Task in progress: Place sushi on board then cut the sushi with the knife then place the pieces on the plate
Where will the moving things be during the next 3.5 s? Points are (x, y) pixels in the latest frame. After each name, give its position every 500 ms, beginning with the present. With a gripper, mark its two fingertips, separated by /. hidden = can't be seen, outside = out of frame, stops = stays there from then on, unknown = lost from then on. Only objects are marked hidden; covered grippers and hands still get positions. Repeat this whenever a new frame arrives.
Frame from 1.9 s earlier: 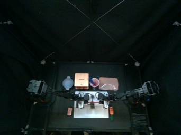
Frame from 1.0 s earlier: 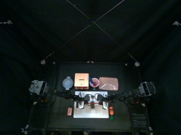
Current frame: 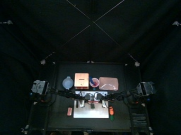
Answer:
red knife: (93, 102) (93, 103) (93, 105) (93, 106) (93, 106) (93, 106) stops
robot's left gripper: (88, 102)/(88, 103) (88, 101)/(88, 103) (88, 105)/(88, 107) (88, 106)/(88, 108) (88, 106)/(88, 108) (88, 106)/(88, 108) (87, 108)/(87, 110) (88, 107)/(88, 110)
robot's right gripper: (99, 102)/(99, 101) (99, 102)/(99, 101) (99, 105)/(99, 104) (99, 106)/(99, 105) (99, 106)/(99, 105) (99, 106)/(99, 106) (99, 109)/(100, 108) (100, 108)/(100, 107)

